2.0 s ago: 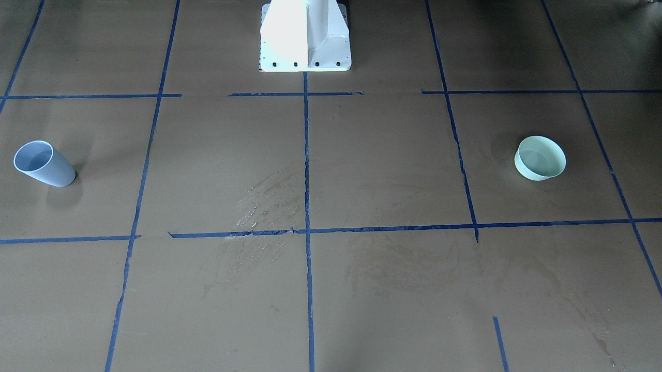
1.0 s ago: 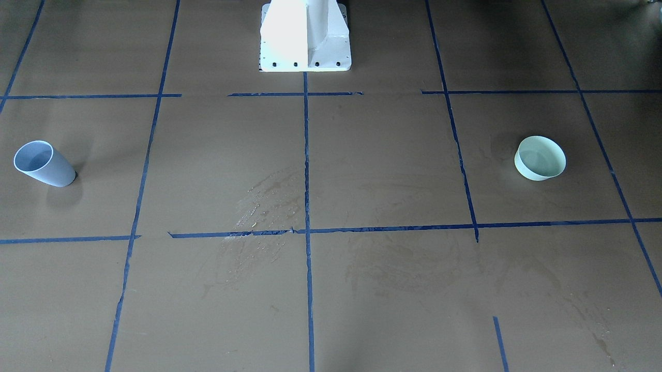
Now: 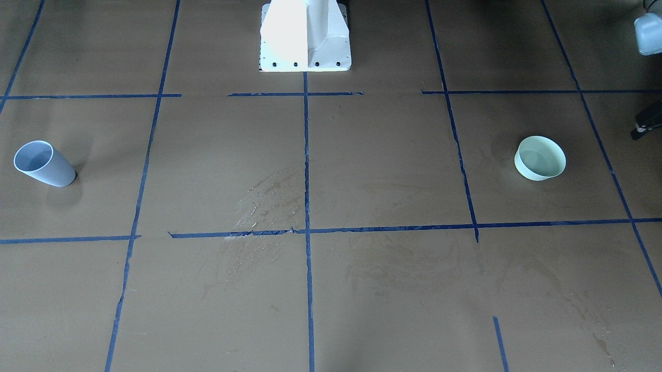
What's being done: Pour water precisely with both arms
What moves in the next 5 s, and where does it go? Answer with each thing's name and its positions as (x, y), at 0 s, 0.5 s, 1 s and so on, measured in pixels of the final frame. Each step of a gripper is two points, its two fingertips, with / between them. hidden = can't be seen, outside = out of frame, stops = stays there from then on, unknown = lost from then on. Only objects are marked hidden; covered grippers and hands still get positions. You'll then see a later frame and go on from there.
pale green bowl: (540, 158) (540, 158) (537, 158) (533, 157) (499, 164) (445, 175) (400, 180) (362, 180) (324, 181) (306, 181) (306, 181)
robot's left gripper: outside/(634, 138) (611, 155)/(578, 154) (575, 161)/(546, 161) (556, 162)/(544, 162) (533, 163)/(532, 163) (477, 178)/(476, 178) (376, 176)/(375, 176) (326, 174)/(325, 174) (327, 177)/(325, 177) (340, 175)/(323, 178) (394, 146)/(356, 147)

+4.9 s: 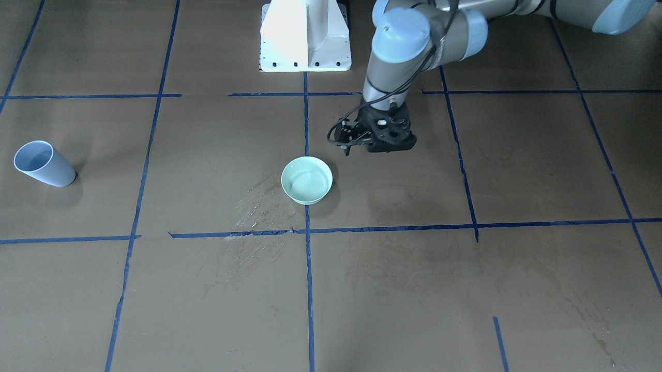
robot's left gripper: (383, 151)/(346, 154) (427, 130)/(388, 129) stops
robot's right gripper: outside outside (16, 118)/outside (51, 116)/(8, 122) (60, 123)/(19, 127) (61, 126)/(20, 129) (73, 130)/(34, 132) (63, 135)/(24, 137) (58, 142)/(19, 144) (60, 150)/(20, 150) (66, 155)/(26, 154)

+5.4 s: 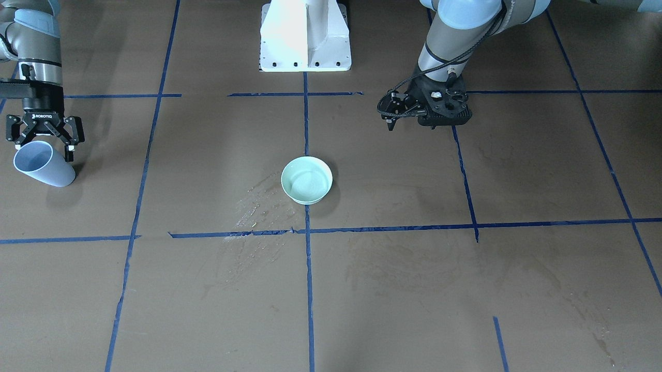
light blue cup: (44, 163) (44, 163) (44, 163) (44, 163) (44, 163) (45, 163) (46, 164) (47, 164) (54, 163) (89, 163) (133, 164)
robot's right gripper: (69, 161)/(29, 161) (70, 165)/(31, 164) (72, 168)/(33, 167) (77, 170)/(37, 169) (74, 171)/(34, 170) (69, 172)/(29, 171) (72, 175)/(33, 173) (68, 177)/(35, 176) (73, 175)/(39, 174) (111, 176)/(74, 177) (153, 175)/(115, 179)

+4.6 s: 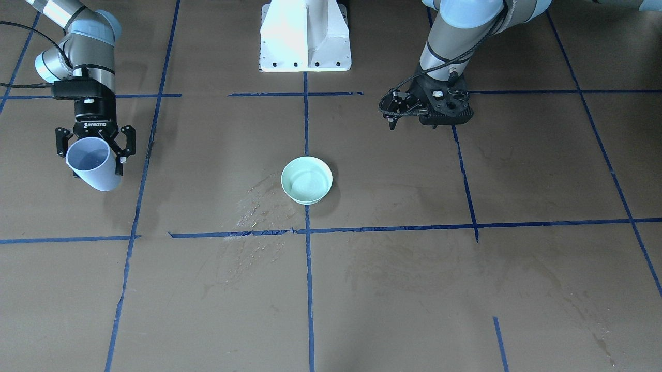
light blue cup: (94, 163) (140, 164) (183, 166) (219, 169) (245, 166) (260, 162) (260, 164) stops
robot's right gripper: (118, 176)/(80, 178) (160, 175)/(122, 179) (206, 179)/(170, 182) (236, 183)/(203, 184) (259, 179)/(230, 176) (267, 176)/(243, 171) (265, 179)/(245, 174) stops

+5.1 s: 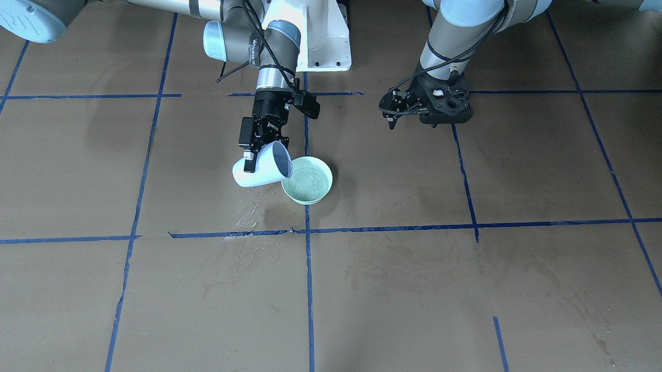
light blue cup: (264, 165) (271, 160) (268, 161) (241, 166) (172, 173) (102, 180) (46, 186) (35, 191) (27, 194) stops
robot's right gripper: (268, 180)/(250, 174) (276, 176)/(256, 171) (288, 175)/(258, 174) (264, 181)/(229, 185) (185, 186)/(147, 190) (102, 186)/(63, 188) (74, 199)/(37, 202) (59, 204)/(24, 206) (54, 205)/(18, 207) stops

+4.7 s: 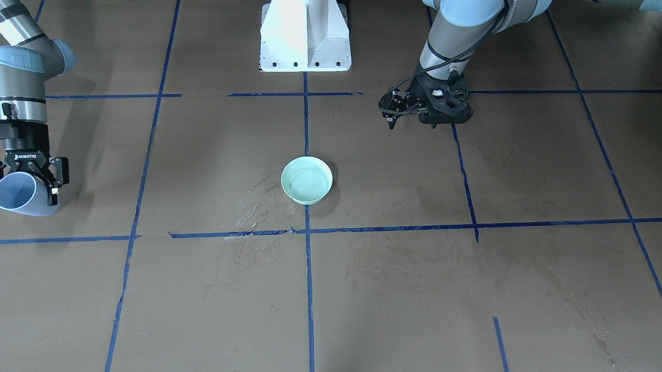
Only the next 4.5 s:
robot's right gripper: (53, 205)/(17, 207) (51, 205)/(16, 207) (51, 205)/(16, 207) (50, 205)/(15, 207) (51, 203)/(8, 205) (50, 203)/(6, 205) (43, 200)/outside (39, 195)/outside (41, 186)/outside (23, 186)/outside

